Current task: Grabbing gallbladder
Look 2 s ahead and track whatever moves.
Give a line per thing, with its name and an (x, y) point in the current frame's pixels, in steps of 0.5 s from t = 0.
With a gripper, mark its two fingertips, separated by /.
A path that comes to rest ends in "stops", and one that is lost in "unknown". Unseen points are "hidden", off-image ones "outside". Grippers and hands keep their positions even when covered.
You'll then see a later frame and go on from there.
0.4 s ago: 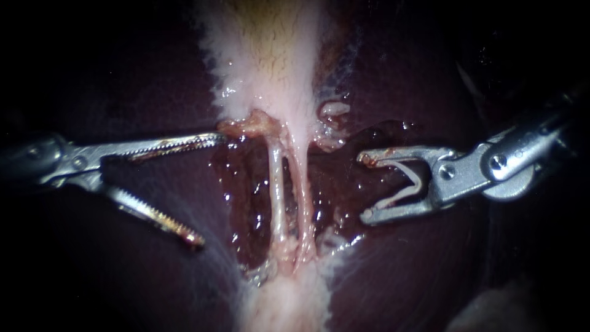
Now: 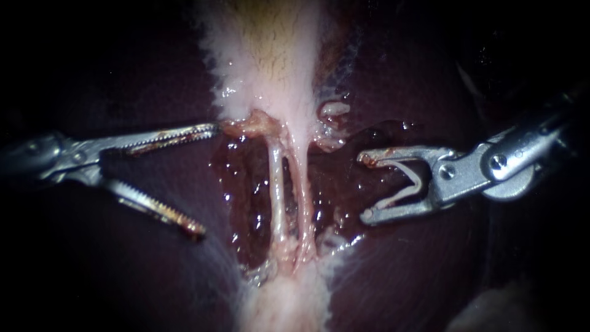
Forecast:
left gripper: (218, 128)/(203, 233) (248, 93)/(231, 192) (254, 104)/(247, 169) (243, 109)/(242, 141) (236, 113)/(239, 124)

